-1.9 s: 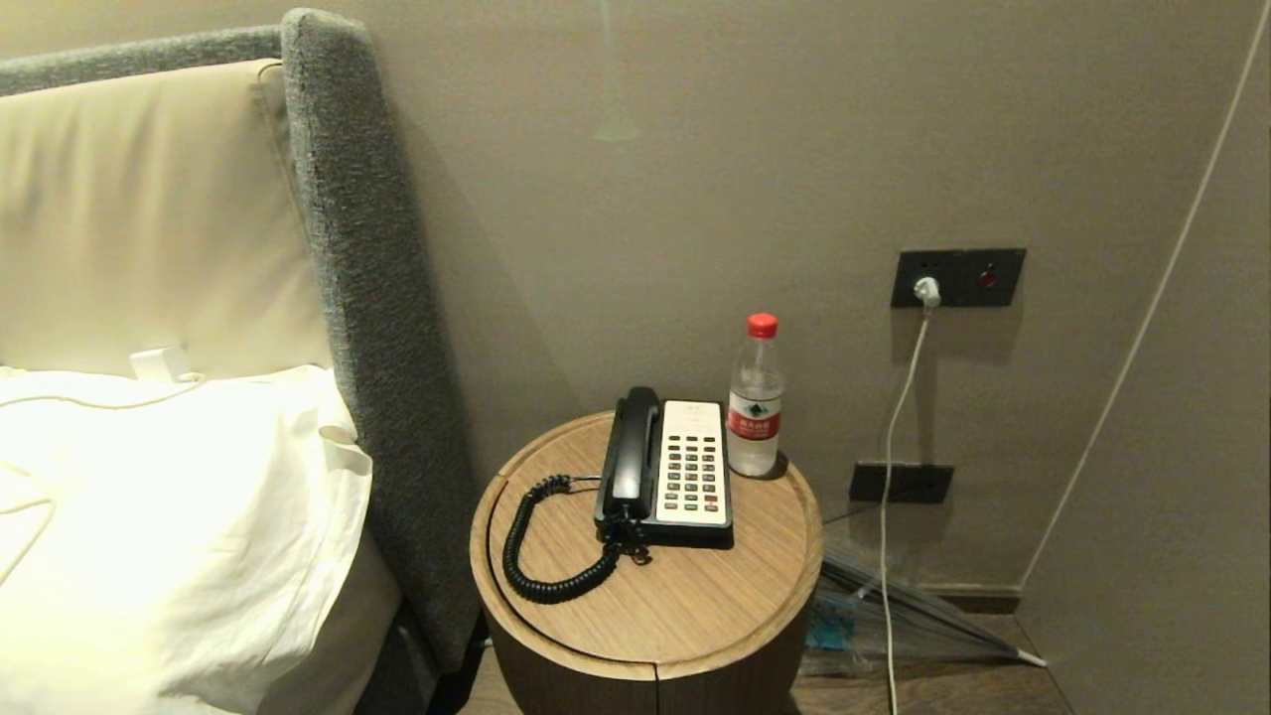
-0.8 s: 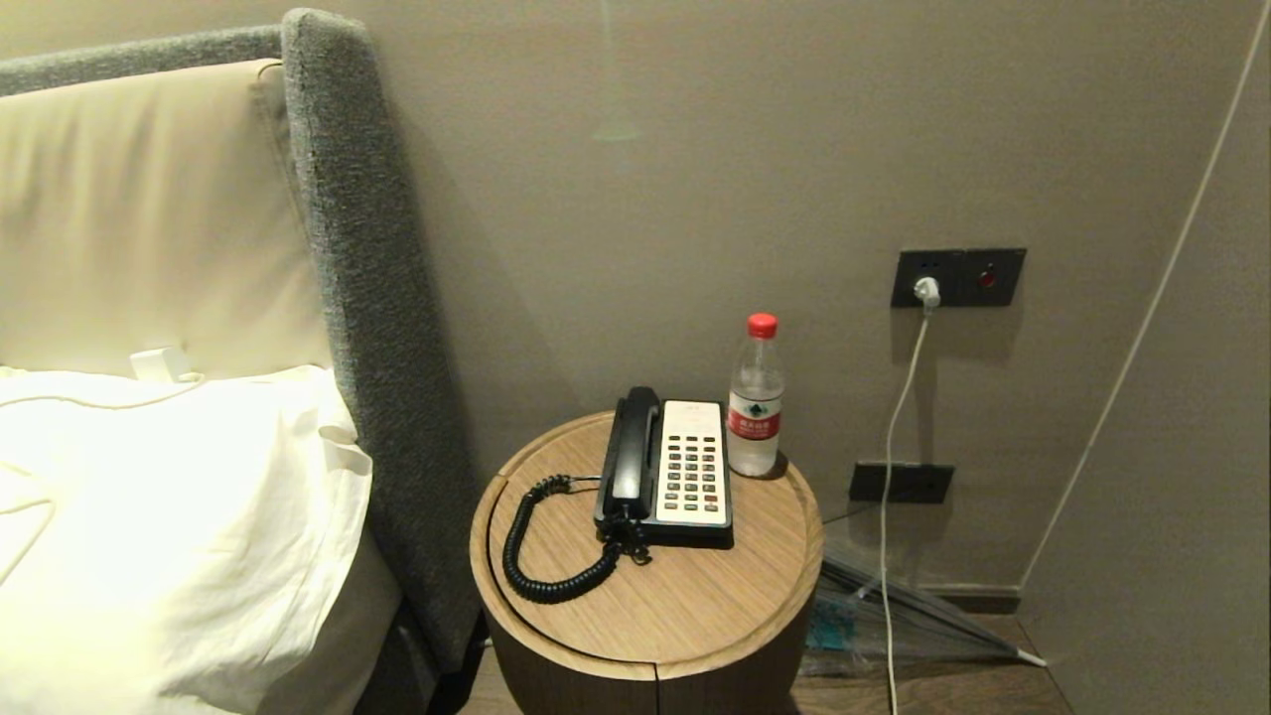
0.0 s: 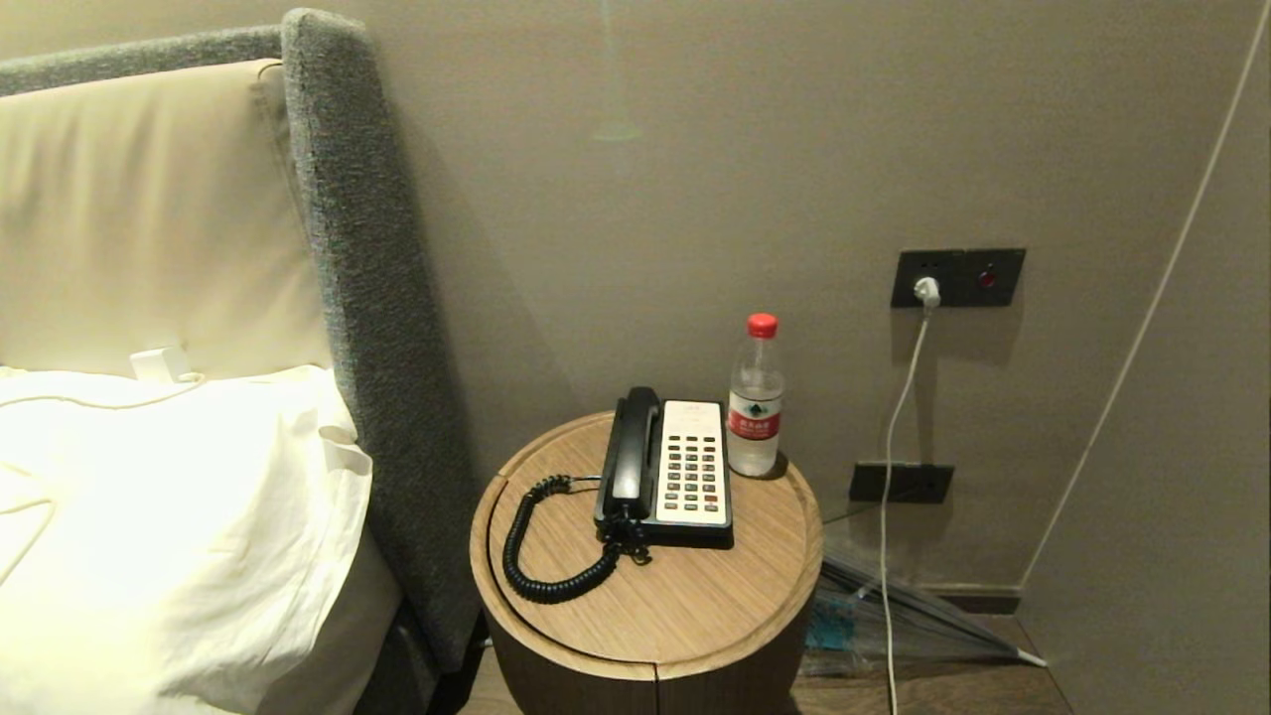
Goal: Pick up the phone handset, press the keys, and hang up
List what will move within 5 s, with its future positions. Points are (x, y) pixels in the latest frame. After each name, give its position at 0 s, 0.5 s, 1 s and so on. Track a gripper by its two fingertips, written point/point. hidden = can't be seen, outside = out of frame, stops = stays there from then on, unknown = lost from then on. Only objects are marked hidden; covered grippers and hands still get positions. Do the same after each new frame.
black phone handset: (632, 453) (632, 453) (632, 453) (632, 453) (632, 453) (631, 444) (630, 433) (630, 422) (628, 412) (627, 403) (626, 401)
water bottle with red cap: (755, 401) (755, 401) (755, 401) (755, 401) (755, 401) (762, 389) (772, 372) (782, 355) (804, 334) (829, 313) (844, 306)

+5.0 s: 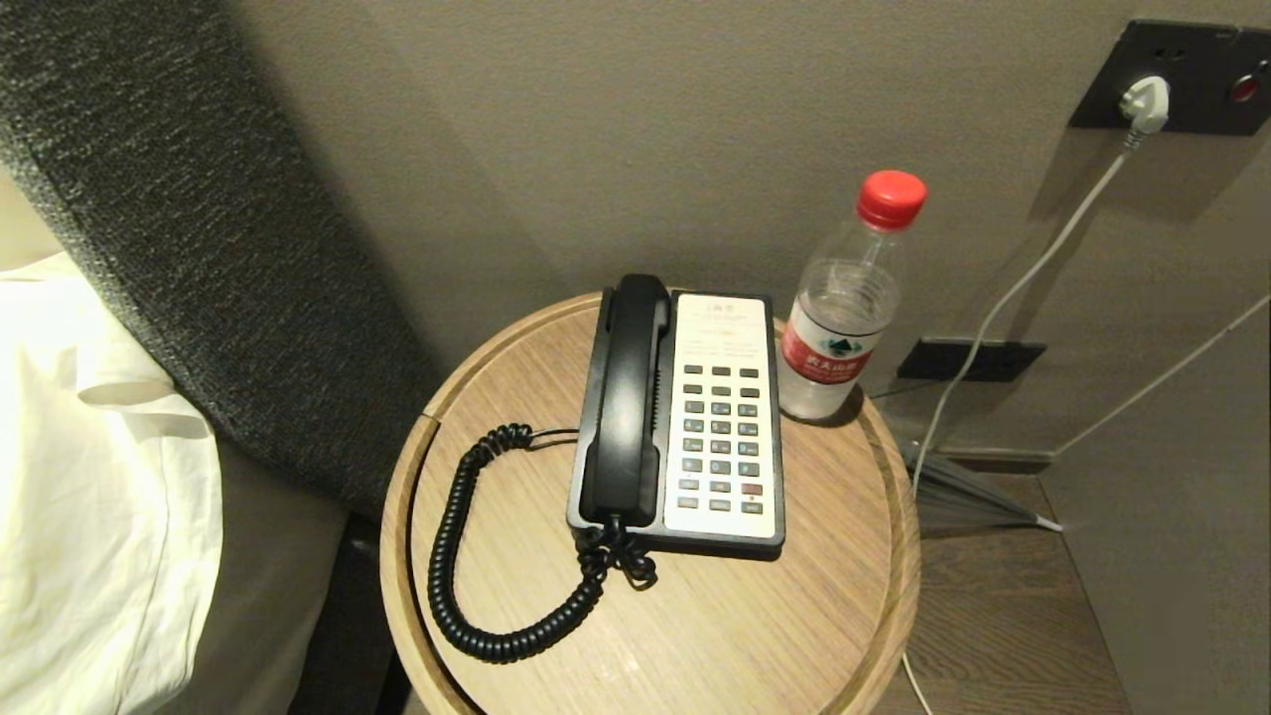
robot's left gripper: outside outside outside (150, 503)/(154, 503) (263, 495)/(267, 495) (343, 450)/(346, 450) (432, 372)/(436, 371) (504, 355)/(565, 353) (530, 346)/(628, 368) (541, 350)/(659, 383) (542, 364)/(674, 381)

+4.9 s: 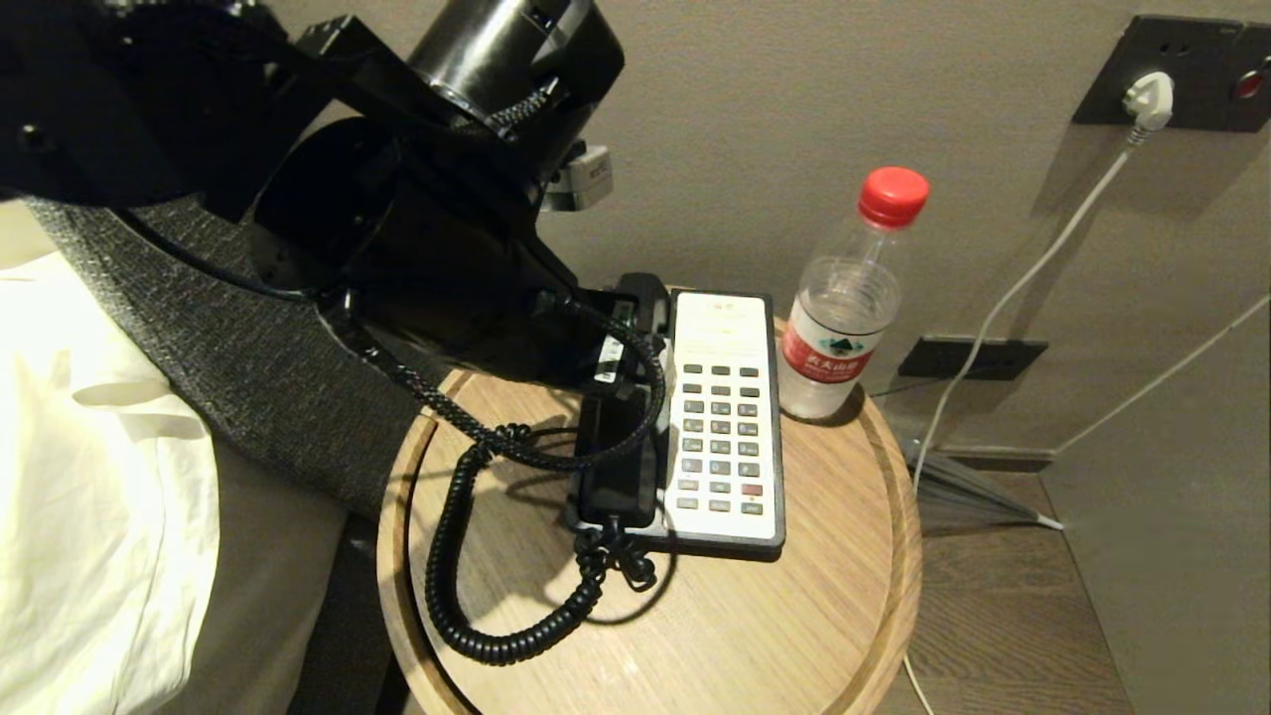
black phone handset: (626, 401) (626, 401) (626, 401) (625, 401) (621, 400) (612, 395) (600, 387) (588, 379) (559, 367) (519, 364) (501, 360)
robot's left gripper: (542, 362)/(672, 383) (557, 376)/(692, 390) (559, 387)/(691, 408) (558, 386)/(689, 410) (591, 391)/(654, 402) (599, 391)/(650, 401) (586, 377)/(639, 386) (565, 356)/(620, 363) (540, 328)/(598, 331) (490, 322)/(550, 317) (480, 324)/(540, 313)

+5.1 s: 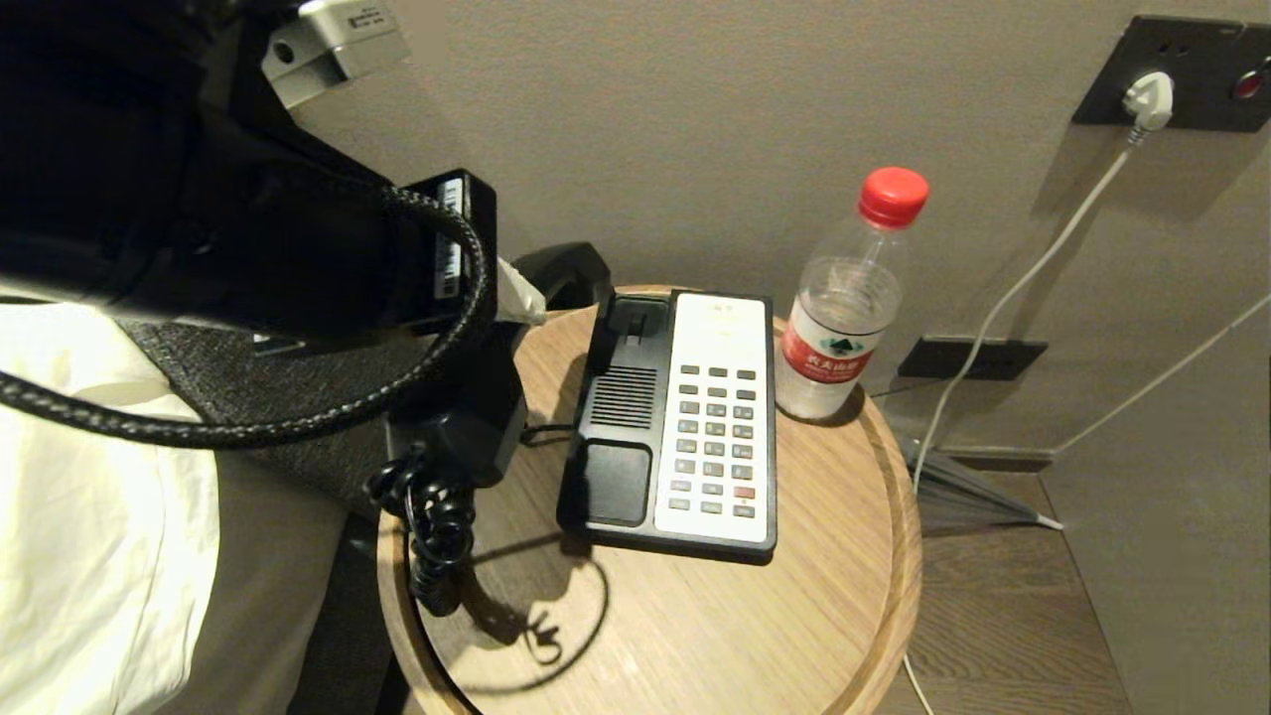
black phone handset: (498, 360) (417, 364) (314, 374) (201, 387) (166, 376) (160, 337) (126, 352) (123, 370) (129, 381) (129, 389) (137, 404)
robot's left gripper: (476, 323)/(536, 311) (411, 324)/(467, 299) (287, 362)/(332, 317) (175, 389)/(205, 330) (181, 365)/(194, 305) (171, 322)/(171, 265) (138, 339)/(132, 281) (143, 349)/(132, 289) (152, 363)/(139, 303) (152, 371)/(139, 312) (169, 392)/(160, 337)
robot's right gripper: outside outside outside outside outside outside outside outside outside outside (1158, 353)/(1158, 355)

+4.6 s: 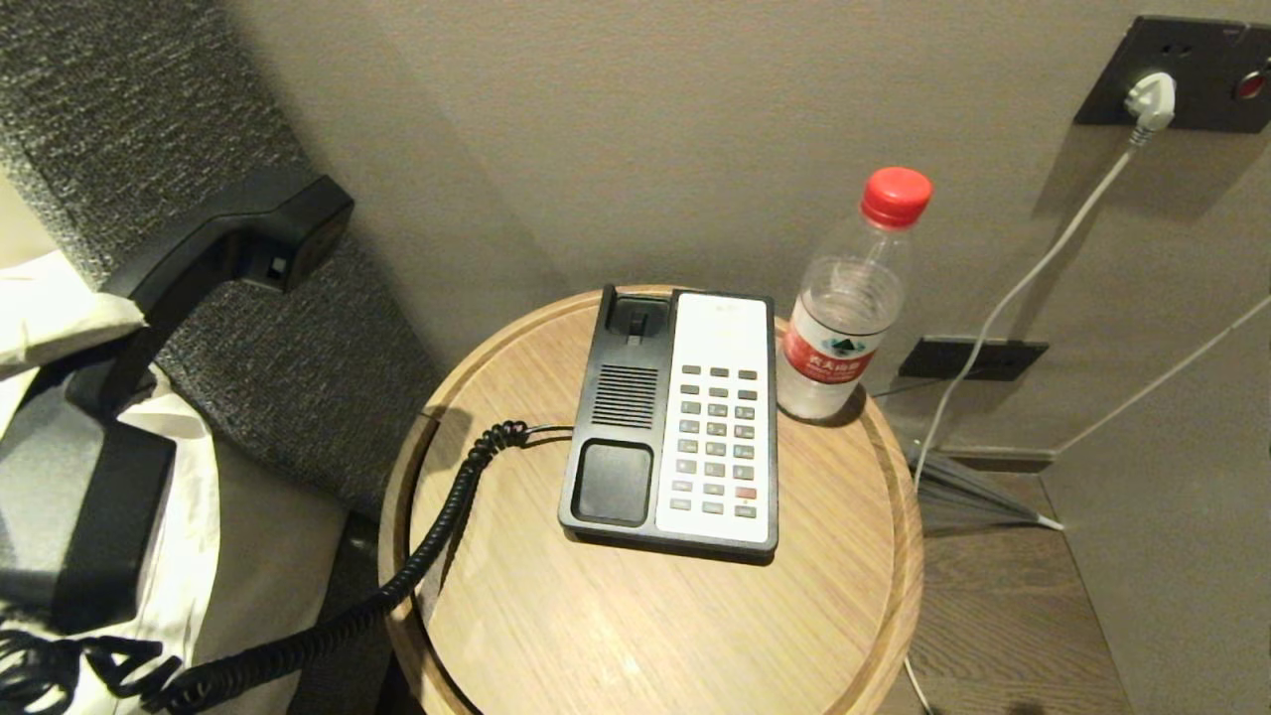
black phone handset: (129, 391) (139, 407) (149, 423) (151, 431) (148, 433) (147, 435) (147, 435) (147, 435) (147, 438) (145, 449) (145, 452)
robot's left gripper: (153, 372)/(140, 313) (170, 394)/(162, 340) (172, 406)/(165, 353) (175, 413)/(169, 362) (172, 416)/(165, 365) (170, 418)/(163, 367) (168, 416)/(160, 365) (168, 417)/(160, 366) (169, 420)/(162, 370) (173, 430)/(165, 381) (170, 433)/(161, 384)
robot's right gripper: outside (1099, 338)/(1100, 339) (936, 331)/(938, 332) (862, 427)/(864, 427) (811, 429)/(813, 429) (773, 417)/(775, 416) (758, 428)/(760, 427) (768, 429)/(770, 429) (771, 438)/(773, 438) (750, 456)/(752, 456) (729, 462)/(732, 462)

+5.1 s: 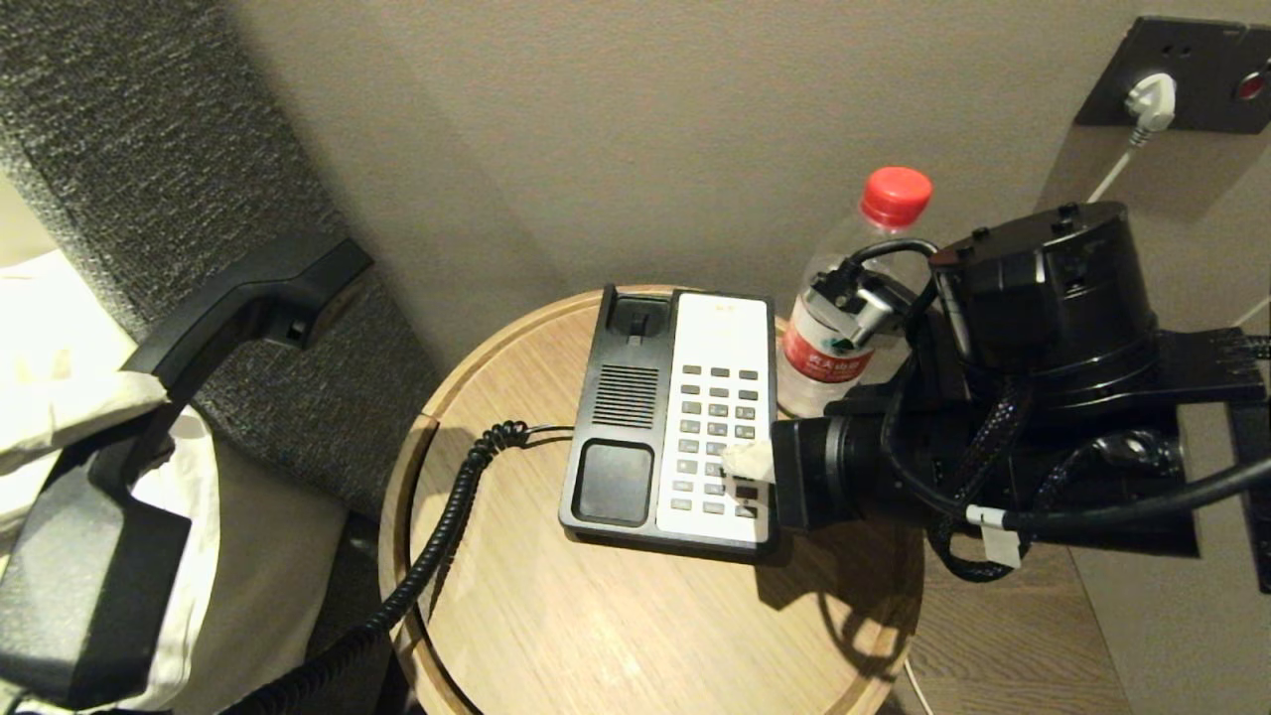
black phone handset: (145, 453) (144, 458) (143, 464) (140, 473) (139, 476) (140, 481) (139, 485) (139, 489) (139, 494) (141, 501) (143, 507)
robot's left gripper: (170, 433)/(160, 384) (168, 438)/(158, 390) (167, 441)/(157, 393) (166, 449)/(155, 402) (167, 452)/(157, 405) (171, 457)/(161, 411) (166, 460)/(155, 415) (167, 464)/(158, 420) (168, 467)/(158, 423) (172, 477)/(162, 435) (171, 481)/(161, 439)
robot's right gripper: (727, 465)/(730, 464) (715, 471)/(717, 470) (710, 468)/(712, 468) (710, 470)/(713, 469) (711, 450)/(714, 450) (691, 438)/(693, 437) (686, 446)/(688, 445) (686, 451)/(689, 451) (696, 437)/(698, 437) (722, 463)/(724, 463) (743, 484)/(745, 484)

